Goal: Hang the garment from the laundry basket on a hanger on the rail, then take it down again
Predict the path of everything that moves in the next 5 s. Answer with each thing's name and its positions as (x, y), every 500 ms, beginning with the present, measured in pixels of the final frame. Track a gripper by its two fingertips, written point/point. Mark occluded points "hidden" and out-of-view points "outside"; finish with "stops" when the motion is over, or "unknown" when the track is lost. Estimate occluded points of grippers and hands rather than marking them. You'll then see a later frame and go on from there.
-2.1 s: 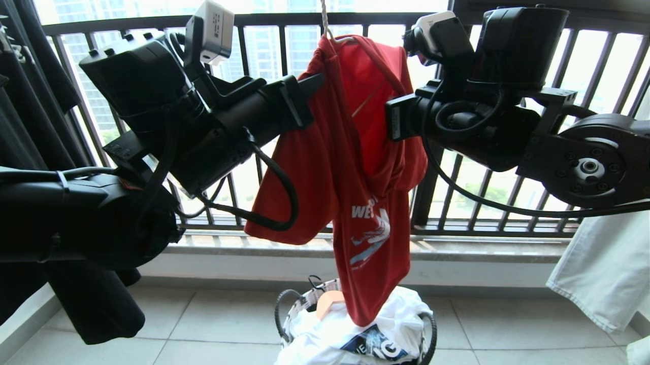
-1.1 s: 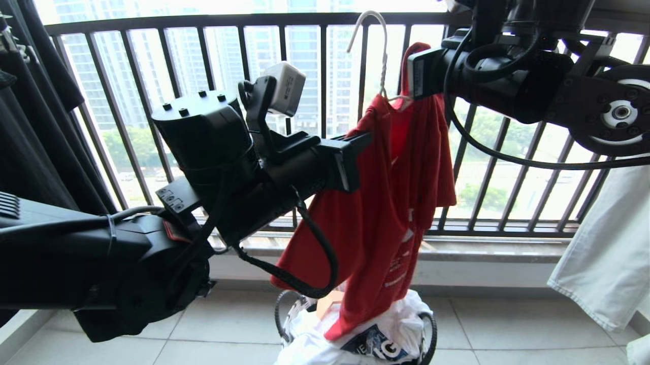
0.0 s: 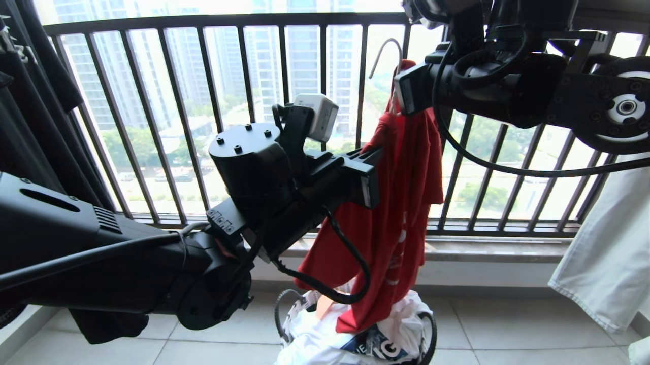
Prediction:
red T-shirt: (374, 211) (378, 206) (376, 198) (374, 197) (369, 183) (376, 191) (387, 207) (390, 227) (390, 247) (396, 272) (396, 282)
white wire hanger: (390, 132) (388, 128) (381, 111) (378, 108) (372, 92) (378, 97) (389, 114) (397, 135) (401, 154) (401, 179) (400, 187)
robot's left gripper: (377, 145)/(382, 146) (375, 139)/(379, 140) (374, 125)/(378, 125) (370, 120)/(375, 120) (358, 102)/(363, 102) (363, 113)/(368, 113) (362, 121)/(366, 120) (364, 150)/(367, 150) (355, 172)/(357, 173) (346, 195)/(346, 197) (340, 205)/(340, 208)
robot's right gripper: (403, 73)/(405, 73) (397, 76)/(398, 76) (383, 81)/(411, 68) (382, 85)/(430, 61) (434, 89)/(465, 73) (486, 100)/(487, 99) (501, 100)/(502, 99) (501, 95)/(501, 94) (500, 127)/(508, 98) (502, 191)/(499, 135) (468, 238)/(457, 169)

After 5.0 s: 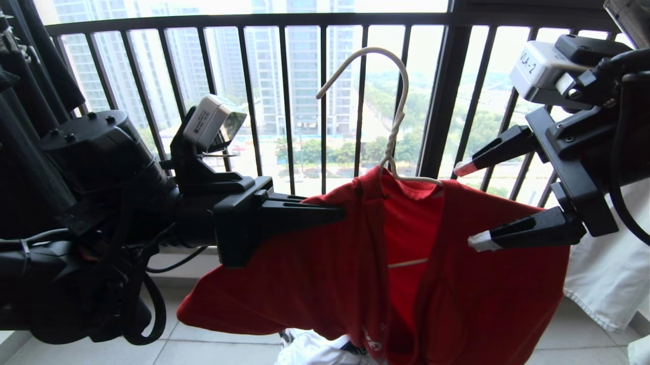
red T-shirt: (396, 282) (391, 278) (384, 274) (382, 272) (381, 270) (393, 274) (421, 283) (431, 278) (434, 260) (448, 241) (450, 239)
white wire hanger: (400, 187) (396, 174) (388, 164) (386, 166) (384, 167) (385, 173) (402, 189) (409, 179) (414, 142) (435, 116) (451, 116)
robot's left gripper: (340, 205)/(340, 208) (334, 196)/(333, 199) (328, 189)/(327, 192) (320, 178)/(320, 181) (318, 163)/(317, 165) (316, 157)/(315, 171) (294, 134)/(288, 156) (274, 117)/(268, 129) (260, 76)/(260, 75) (261, 55)/(261, 53) (280, 91)/(281, 90)
robot's right gripper: (468, 238)/(457, 169) (453, 258)/(440, 184) (438, 250)/(426, 192) (426, 225)/(424, 212) (422, 220)/(420, 207) (423, 217)/(421, 205) (433, 206)/(432, 202) (441, 198)/(441, 195) (437, 156)/(437, 154) (446, 117)/(448, 116) (464, 111)/(467, 111)

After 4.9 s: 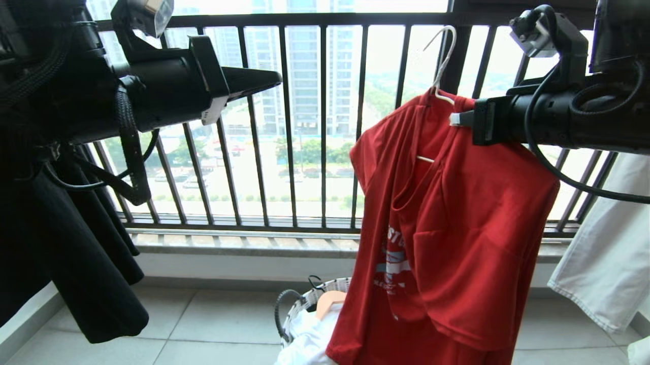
red T-shirt: (447, 241) (458, 234) (476, 244) (508, 249) (544, 251) (556, 255) (564, 259) stops
white wire hanger: (447, 118) (462, 112) (485, 130) (532, 134) (587, 132) (616, 151) (642, 172) (647, 179) (648, 182) (649, 180) (649, 177)
robot's left gripper: (278, 78)/(279, 77) (278, 98)/(280, 98) (280, 108)/(281, 108) (246, 117)/(248, 116) (164, 132)/(166, 131) (110, 119)/(112, 119) (80, 102)/(82, 101) (68, 94)/(69, 93) (58, 90)/(60, 89) (55, 89)/(57, 88) (51, 85)/(53, 84)
robot's right gripper: (457, 118)/(460, 117) (472, 114)/(475, 113) (485, 128)/(488, 127) (538, 130)/(541, 129) (620, 148)/(623, 147) outside outside outside outside outside outside

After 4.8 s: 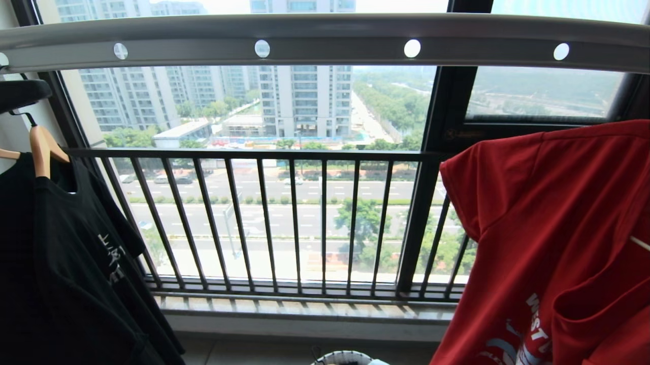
red T-shirt: (566, 260) (564, 258) (559, 255) (554, 252) (548, 249) (526, 254) (503, 258) (481, 261) (464, 254) (447, 248) (435, 248)
white wire hanger: (649, 178) (649, 175) (633, 164) (616, 153) (599, 142) (558, 149) (516, 156) (476, 162) (460, 154) (444, 146) (433, 150)
robot's left gripper: (54, 88)/(56, 87) (50, 83)/(52, 82) (53, 83)/(55, 82) (59, 86)/(61, 85) (59, 86)/(61, 85) (60, 86)/(62, 86) (59, 86)/(61, 85) (42, 77)/(44, 76) (35, 72)/(37, 71) (12, 58)/(13, 57) outside
robot's right gripper: outside outside outside outside (638, 160)/(641, 160) (604, 172)/(607, 171) (532, 186)/(535, 185) (484, 168)/(487, 167) (454, 157)/(457, 156) (448, 141)/(451, 140) (436, 152)/(439, 151)

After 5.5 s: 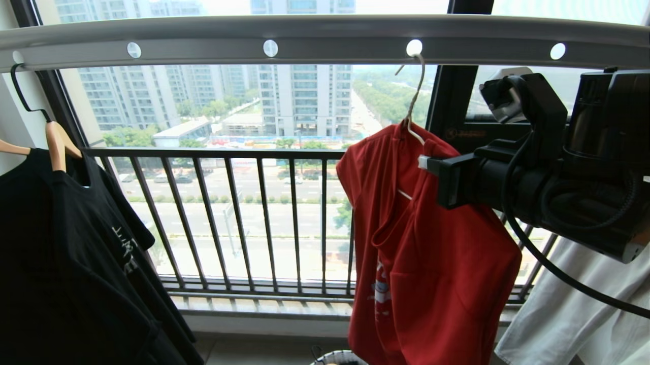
red T-shirt: (427, 251) (396, 249) (402, 252) (399, 252) (384, 249) (381, 250) (382, 250) (379, 247) (373, 249) (368, 253) (367, 252)
white wire hanger: (422, 160) (405, 161) (409, 166) (405, 167) (394, 164) (394, 164) (395, 163) (393, 161) (389, 159) stops
robot's left gripper: outside outside (43, 75)/(44, 74) (77, 95)/(79, 94) (73, 92)/(75, 91) (72, 91)/(74, 91) (62, 86)/(64, 85) (59, 85)/(61, 84) (57, 84)/(59, 83) (52, 82)/(54, 81) (47, 78)/(49, 78)
robot's right gripper: (425, 159)/(432, 157) (423, 160)/(462, 151) (491, 156)/(531, 145) (561, 169)/(563, 168) (550, 161)/(551, 161) (497, 125)/(498, 124) (452, 114)/(453, 114) (426, 124)/(427, 123) (408, 121)/(424, 114) (383, 131)/(433, 111) (365, 153)/(426, 123)

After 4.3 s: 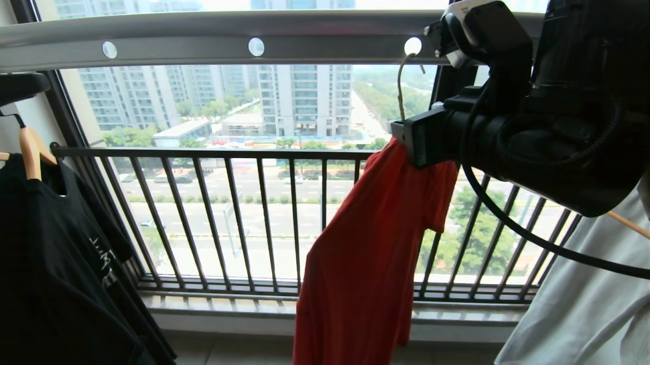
red T-shirt: (369, 253) (368, 252) (366, 251) (366, 249) (370, 248) (377, 248) (392, 249) (406, 249) (402, 246) (409, 243) (444, 244)
white wire hanger: (386, 158) (385, 157) (384, 155) (385, 155) (389, 157) (395, 158) (403, 158) (410, 158) (408, 152) (414, 148) (438, 150)
robot's left gripper: (53, 82)/(55, 82) (47, 79)/(49, 78) (43, 77)/(45, 76) (35, 73)/(37, 72) (32, 71)/(33, 70) (30, 70)/(31, 69) (23, 67)/(25, 66) (17, 63)/(19, 62) (24, 68)/(26, 68) (106, 121)/(107, 121) (245, 180)/(247, 180)
robot's right gripper: (392, 123)/(433, 109) (368, 148)/(427, 120) (365, 157)/(429, 125) (363, 147)/(430, 117) (367, 154)/(434, 124) (382, 158)/(451, 126) (404, 143)/(479, 110) (394, 123)/(465, 95) (384, 110)/(436, 92) (407, 95)/(412, 93) (410, 91)/(414, 90)

